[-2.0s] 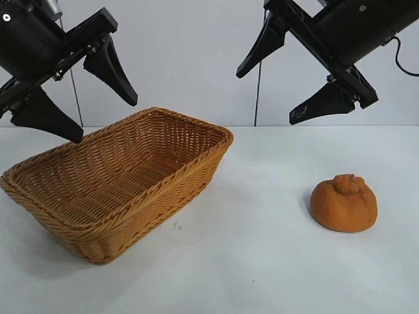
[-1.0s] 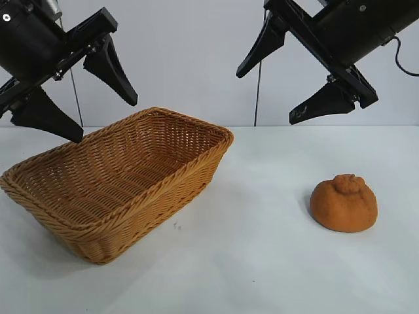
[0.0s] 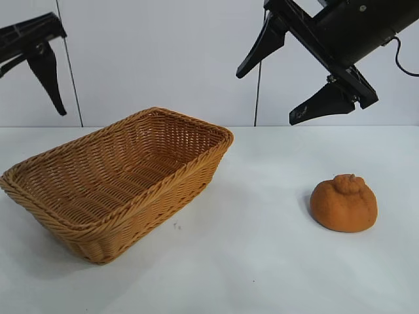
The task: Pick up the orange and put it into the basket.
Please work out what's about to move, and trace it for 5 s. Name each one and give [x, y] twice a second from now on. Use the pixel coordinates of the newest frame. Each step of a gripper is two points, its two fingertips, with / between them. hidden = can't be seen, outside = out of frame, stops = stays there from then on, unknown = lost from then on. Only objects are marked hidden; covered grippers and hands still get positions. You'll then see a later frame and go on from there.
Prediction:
woven wicker basket: [117, 183] [117, 183] [117, 183] [118, 183] [151, 173] [163, 153] [167, 170] [169, 187] [169, 190] stops
left gripper: [64, 114]/[0, 145] [78, 172]/[11, 213] [90, 202]/[29, 242] [73, 202]/[26, 234] [66, 181]/[56, 194] [74, 151]/[50, 145] [88, 163]/[54, 159] [102, 178]/[53, 182] [63, 145]/[31, 153] [11, 102]/[5, 110] outside

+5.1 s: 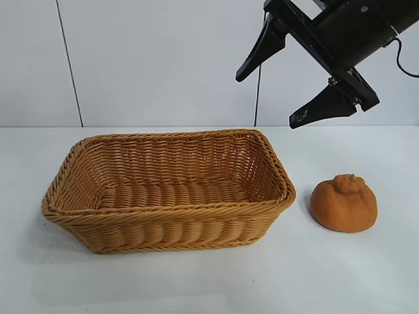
plush orange fruit: [344, 203] [344, 203] [344, 203] [344, 203] [344, 203] [343, 205] [354, 177] [337, 79] [227, 89] [184, 175] [190, 187]
right gripper: [237, 80]/[291, 126] [239, 83]/[294, 127] [276, 67]/[337, 92] [346, 79]/[413, 97] [333, 141]/[398, 158] [327, 199]/[379, 214] [349, 174]/[373, 164] [333, 78]/[360, 68] [223, 90]/[251, 77] [178, 173]/[203, 162] [161, 143]/[223, 144]

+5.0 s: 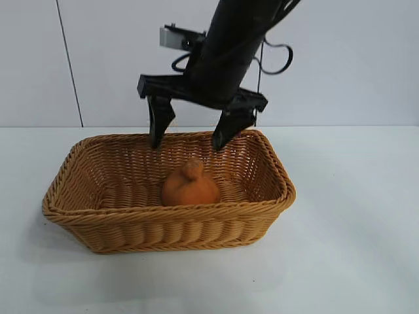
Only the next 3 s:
right gripper: [155, 148]/[217, 150] [232, 90]/[294, 83] [313, 91]/[369, 88] [365, 107]/[411, 106] [410, 132]/[418, 133] outside outside

